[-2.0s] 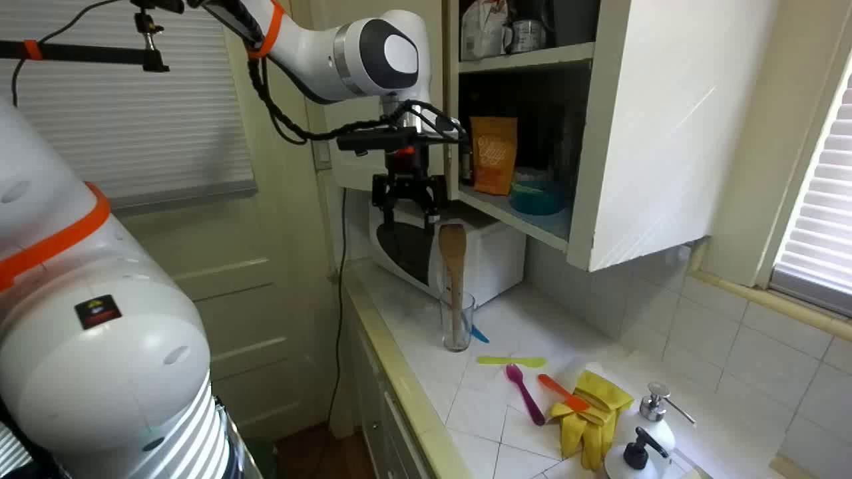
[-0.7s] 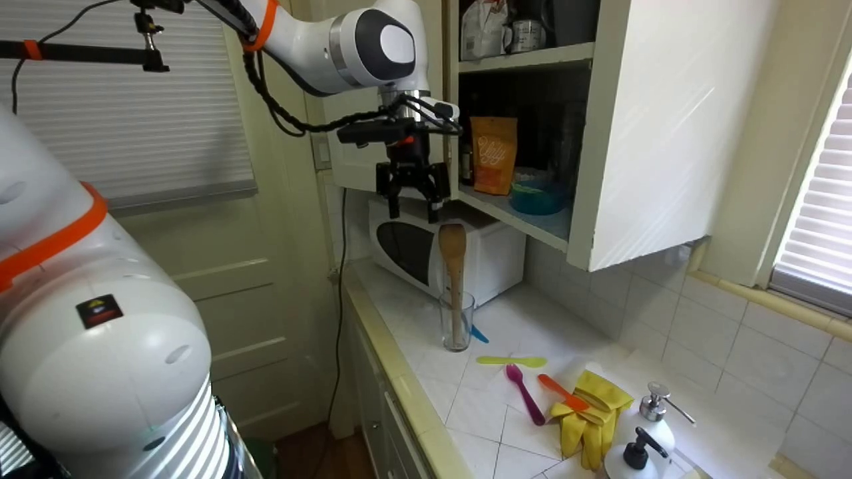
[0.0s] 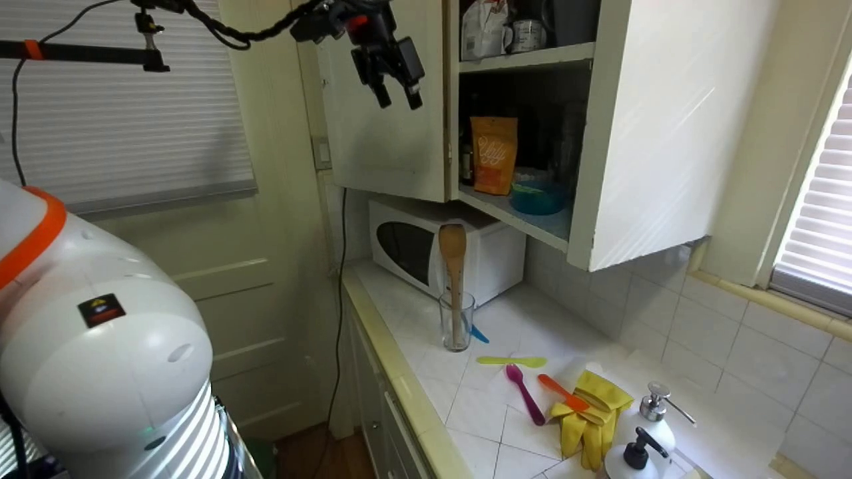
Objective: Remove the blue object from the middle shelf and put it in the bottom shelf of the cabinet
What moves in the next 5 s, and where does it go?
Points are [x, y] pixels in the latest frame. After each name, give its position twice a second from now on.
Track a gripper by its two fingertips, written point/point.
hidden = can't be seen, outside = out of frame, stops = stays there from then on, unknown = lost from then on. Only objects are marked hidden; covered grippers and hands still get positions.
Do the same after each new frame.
gripper: [418, 106]/[389, 106] [423, 59]/[395, 60] [437, 40]/[410, 41] outside outside [529, 12]/[506, 8] [529, 12]/[507, 8] [527, 35]/[505, 27] [523, 34]/[500, 26] [534, 22]/[510, 19] [536, 21]/[522, 19]

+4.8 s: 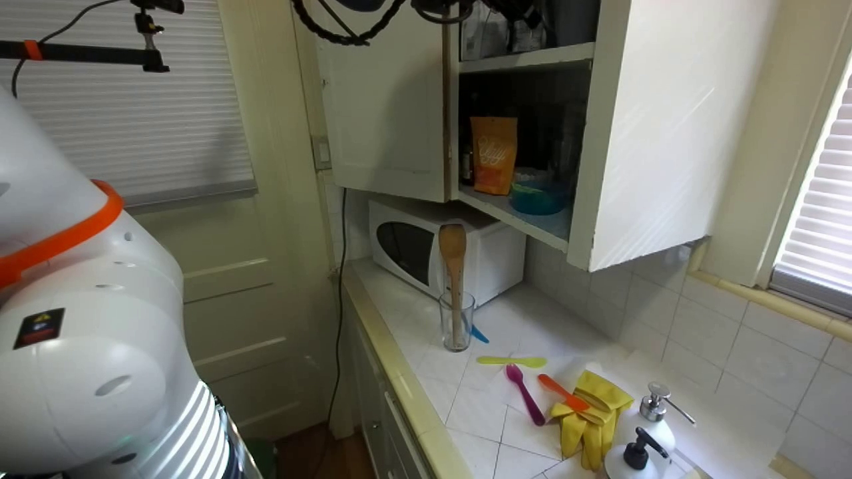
small blue and white can: [527, 36] [527, 36] [527, 36] [527, 36] [527, 36] [529, 36] [532, 35] [534, 33] [531, 29] [517, 32] [494, 45]
gripper: [537, 22]/[518, 20] [539, 24]/[521, 21] [539, 24]/[514, 21] [543, 22]/[515, 23] [554, 28]/[525, 32] [560, 38]/[530, 42] [558, 41]/[534, 45] [546, 41]/[523, 44] [543, 27]/[521, 32] [528, 30]/[508, 35] [501, 50]/[485, 53]

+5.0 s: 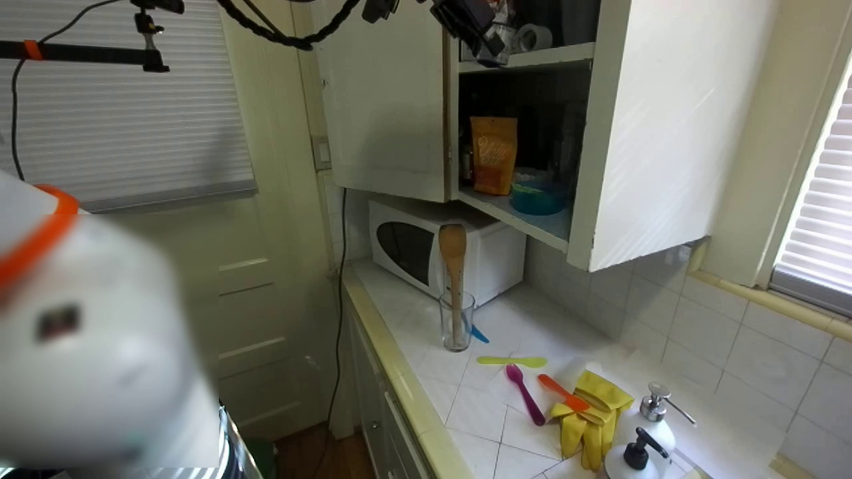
small blue and white can: [494, 45] [515, 99] [509, 145] [492, 156] [478, 168] [475, 188] [472, 209] [473, 231] [486, 262] [497, 290] [501, 308]
gripper: [501, 50]/[485, 53] [519, 110]/[504, 108] [509, 153]/[497, 147] [507, 153]/[495, 147] [476, 178]/[463, 175] [477, 205]/[463, 204] [479, 205]/[464, 204] [476, 242]/[460, 239] [495, 289]/[478, 283] [501, 294]/[484, 287] [507, 316]/[488, 309]

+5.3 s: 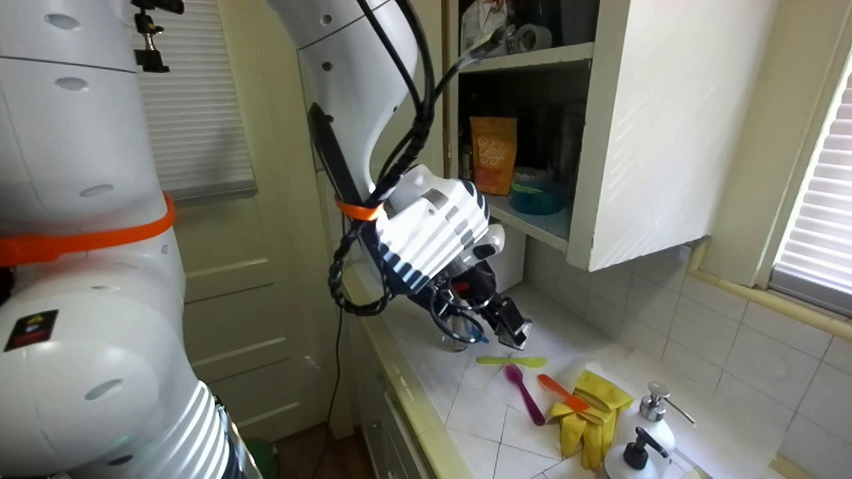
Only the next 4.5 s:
small blue and white can: [514, 331] [521, 371] [527, 410] [531, 432] stops
gripper: [520, 340]/[501, 330] [531, 381]/[509, 368] [537, 416]/[514, 401] [547, 427]/[514, 407] [531, 404]/[498, 386] [484, 402]/[457, 380] [439, 389]/[417, 365] [426, 347]/[404, 324] [406, 324]/[380, 304] [407, 325]/[381, 305]

